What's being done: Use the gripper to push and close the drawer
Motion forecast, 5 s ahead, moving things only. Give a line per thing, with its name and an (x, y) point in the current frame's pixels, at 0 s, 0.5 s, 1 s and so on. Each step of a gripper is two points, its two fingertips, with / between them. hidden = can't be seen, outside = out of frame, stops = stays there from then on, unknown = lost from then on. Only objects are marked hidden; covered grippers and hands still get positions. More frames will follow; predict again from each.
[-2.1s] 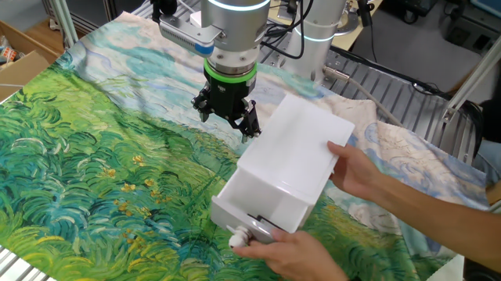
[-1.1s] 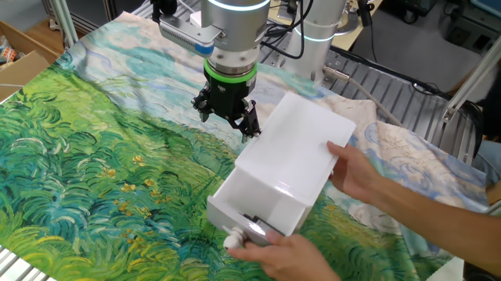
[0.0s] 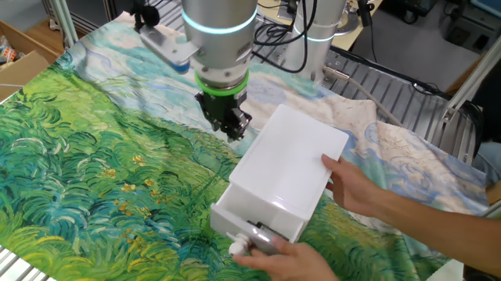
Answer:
gripper: (234, 141)/(217, 128) (227, 136)/(224, 133) (226, 133)/(226, 133) (224, 132)/(224, 132) (214, 144)/(214, 144) (220, 144)/(220, 144) (225, 144)/(225, 144) (225, 144)/(225, 144) (209, 161)/(209, 161) (188, 167)/(188, 167) (189, 166)/(189, 166)

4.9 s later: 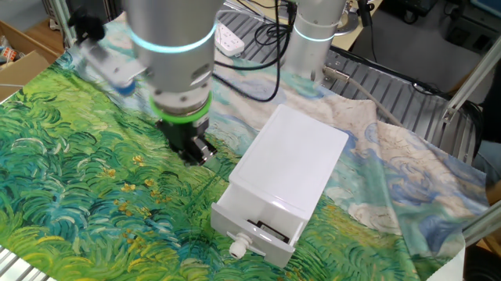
gripper: (190, 165)/(190, 165) (189, 166)/(189, 166) (189, 166)/(189, 166) (190, 166)/(190, 166) (189, 165)/(189, 165) (180, 175)/(180, 175) (166, 193)/(166, 193) (166, 196)/(166, 196) stops

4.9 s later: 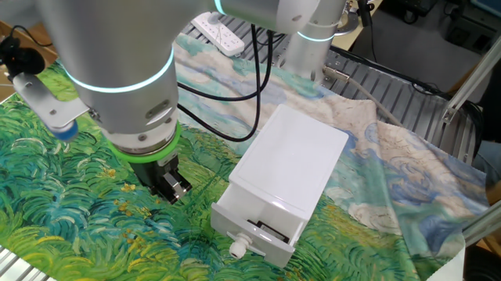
gripper: (165, 197)/(165, 197) (166, 197)/(166, 197) (166, 197)/(166, 197) (166, 197)/(166, 197) (164, 197)/(164, 197) (162, 198)/(162, 198) (164, 196)/(164, 196) (162, 198)/(162, 198) (165, 196)/(165, 196) (171, 208)/(171, 208) (185, 211)/(185, 211)

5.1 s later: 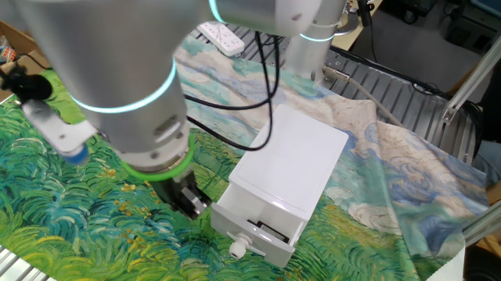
gripper: (191, 214)/(191, 214) (201, 220)/(201, 220) (210, 225)/(210, 225) (211, 226)/(211, 226) (211, 228)/(211, 228) (221, 233)/(221, 233) (222, 242)/(222, 242) (223, 249)/(223, 249) stops

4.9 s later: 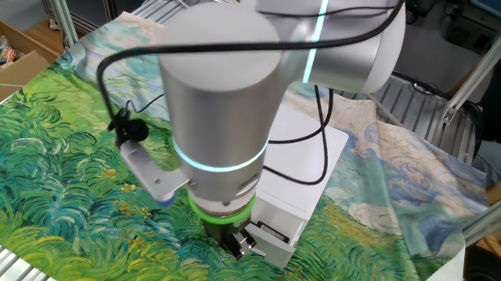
white plastic drawer cabinet: (283, 177) (283, 177) (283, 177) (283, 177) (283, 177) (284, 176) (285, 176) (287, 173) (288, 171) (289, 169) (290, 168)
white drawer with white knob: (261, 214) (261, 214) (264, 208) (267, 202) (273, 191) (275, 187) (276, 185) (278, 182) (279, 179) (281, 177) (282, 176)
gripper: (226, 246)/(226, 246) (225, 242)/(225, 242) (231, 234)/(231, 234) (235, 230)/(235, 230) (242, 221)/(242, 221) (245, 213)/(245, 213) (245, 212)/(245, 212) (247, 209)/(247, 209) (251, 203)/(251, 203) (251, 201)/(251, 201) (252, 197)/(252, 197)

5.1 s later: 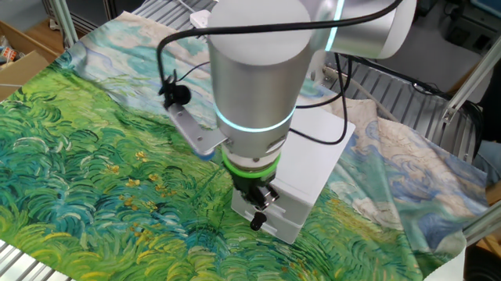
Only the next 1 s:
gripper: (251, 199)/(251, 199) (236, 202)/(236, 202) (226, 192)/(226, 192)

